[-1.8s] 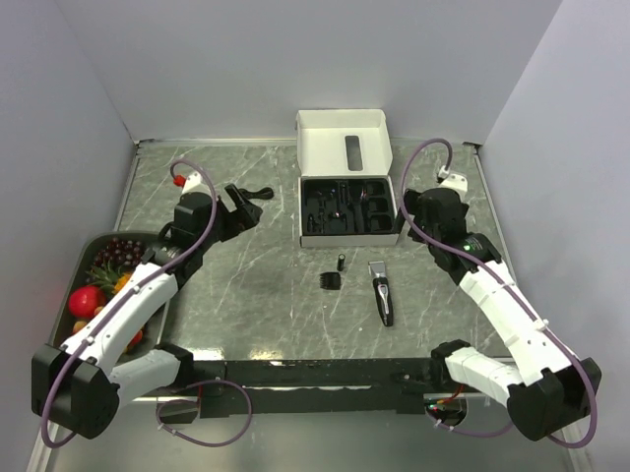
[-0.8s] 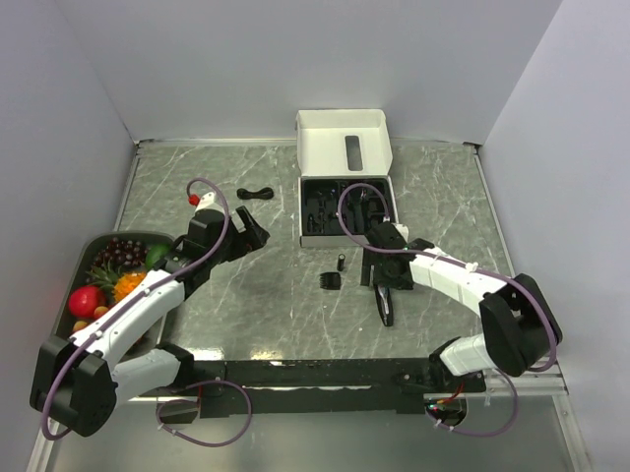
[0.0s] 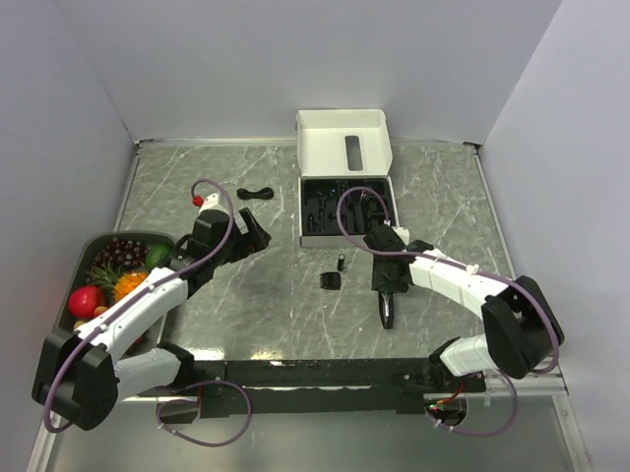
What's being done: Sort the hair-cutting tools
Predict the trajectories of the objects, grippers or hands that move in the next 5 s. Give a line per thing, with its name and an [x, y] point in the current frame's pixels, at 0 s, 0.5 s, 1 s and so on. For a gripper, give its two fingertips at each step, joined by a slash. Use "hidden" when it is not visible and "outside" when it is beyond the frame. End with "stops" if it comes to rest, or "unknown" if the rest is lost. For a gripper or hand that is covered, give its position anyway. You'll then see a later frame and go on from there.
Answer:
black and silver hair clipper: [385, 295] [376, 241] [366, 205] [364, 202] [363, 205] stops
robot's right gripper: [379, 288]/[391, 289] [371, 238]/[384, 239] [360, 187]/[372, 186] [354, 192]/[365, 191] [358, 196]/[369, 197] [356, 197]/[371, 198] [358, 193]/[373, 194] [365, 179]/[365, 179] [364, 201]/[364, 201] [362, 202]/[363, 202] [356, 230]/[373, 229]

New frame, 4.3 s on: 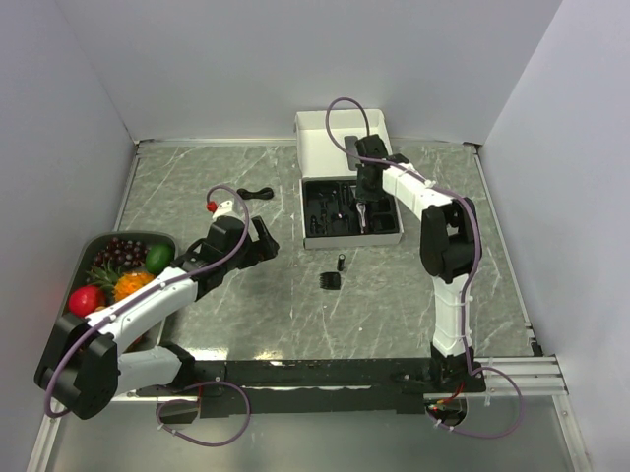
small black cylindrical battery: [341, 262] [341, 262] [341, 262] hidden hidden hidden hidden hidden [348, 194] stops
robot's left gripper: [248, 255]/[277, 245] [245, 252]/[274, 243] [248, 259]/[275, 251] [250, 253]/[278, 246] [250, 254]/[278, 248] [251, 255]/[279, 250] [250, 257]/[278, 251] [253, 258]/[280, 252] stops
robot's right gripper: [364, 201]/[364, 201] [350, 213]/[362, 212] [350, 268]/[370, 265] [330, 264]/[350, 260] [331, 262]/[350, 259] [338, 258]/[343, 257] [335, 229]/[340, 229] [347, 186]/[352, 186] [347, 181]/[352, 181] [346, 187]/[351, 187] [346, 190]/[351, 189]

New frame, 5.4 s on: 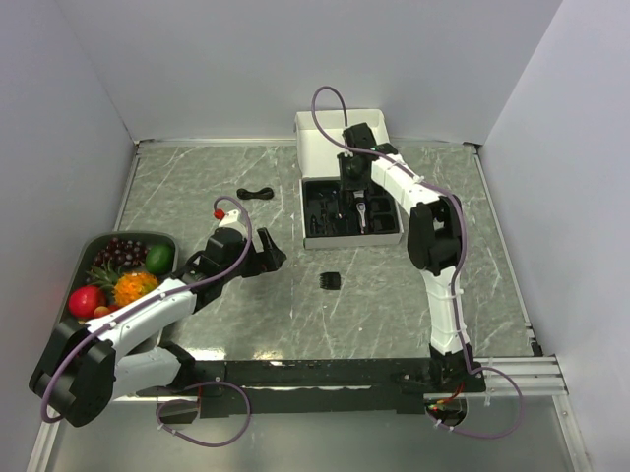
robot's right gripper: [344, 191]/[349, 190] [338, 193]/[353, 192] [347, 188]/[347, 188] [346, 189]/[346, 189] [345, 195]/[345, 195] [345, 195]/[345, 195] [334, 217]/[348, 213] [330, 269]/[352, 259] [324, 290]/[343, 285] [339, 297]/[339, 297] [339, 292]/[339, 292]

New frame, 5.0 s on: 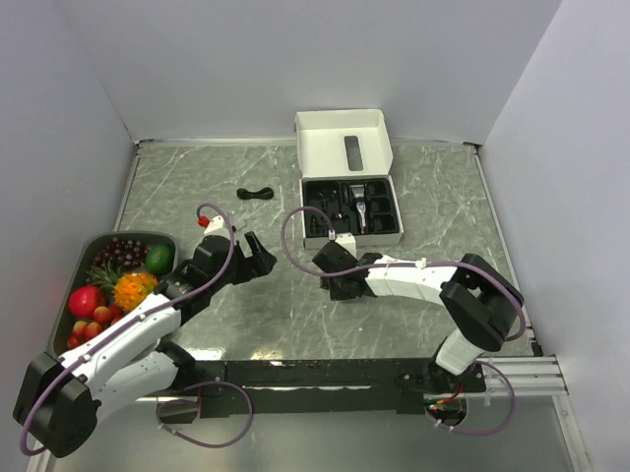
black comb guard: [330, 281] [327, 276] [323, 269] [322, 267] [322, 267] [321, 268] [318, 268] [306, 269] [302, 270] stops
robot's left gripper: [246, 266]/[274, 258] [245, 266]/[274, 258] [245, 266]/[274, 258] [245, 266]/[274, 258] [245, 266]/[273, 258] [245, 266]/[273, 258] [245, 266]/[273, 258] [245, 266]/[273, 258] [241, 265]/[269, 257] [227, 266]/[255, 255] [226, 268]/[255, 256]
robot's right gripper: [340, 292]/[340, 292] [340, 283]/[340, 283] [339, 267]/[339, 267] [335, 253]/[335, 253] [350, 263]/[350, 263] [343, 265]/[343, 265] [331, 263]/[331, 263] [318, 258]/[322, 258] [308, 261]/[328, 256] [292, 275]/[308, 261] [295, 274]/[310, 258]

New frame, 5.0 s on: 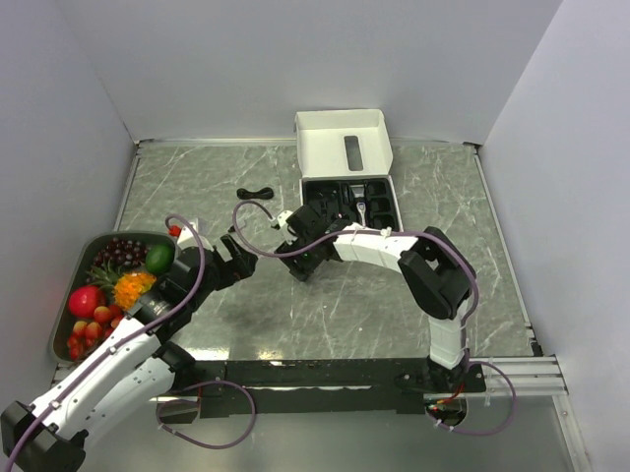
black comb guard: [301, 271] [302, 271] [302, 270] [307, 266] [315, 242] hidden hidden hidden hidden hidden hidden
robot's right gripper: [296, 274]/[310, 258] [293, 277]/[307, 262] [295, 274]/[305, 263] [303, 274]/[315, 264] [328, 229]/[343, 223] [333, 213]/[349, 210] [337, 217]/[352, 216] [336, 220]/[351, 218] [333, 220]/[353, 218] [329, 220]/[350, 218] [343, 217]/[343, 217]

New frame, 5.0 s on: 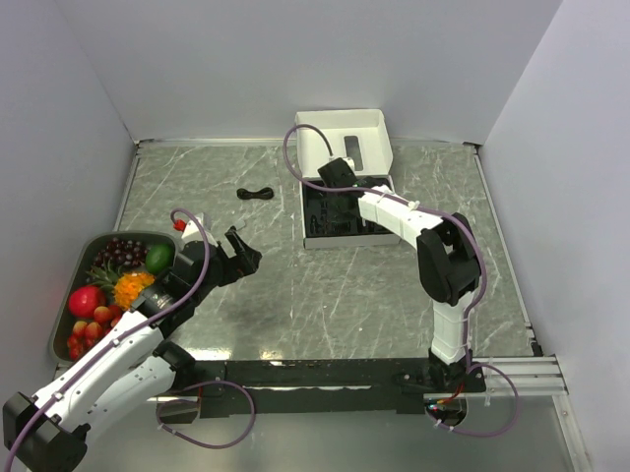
robot's left gripper: [230, 264]/[259, 253] [230, 264]/[259, 253] [230, 264]/[259, 253] [231, 236]/[263, 222] [222, 223]/[245, 209] [234, 235]/[252, 216] [239, 238]/[250, 215] [235, 235]/[242, 210] [234, 231]/[238, 213] [235, 224]/[236, 219] [240, 227]/[243, 223]
robot's right gripper: [343, 217]/[343, 217] [345, 218]/[345, 218] [347, 219]/[347, 219] [339, 210]/[354, 208] [332, 244]/[347, 239] [334, 253]/[350, 248] [329, 262]/[344, 255] [329, 265]/[344, 258] stops

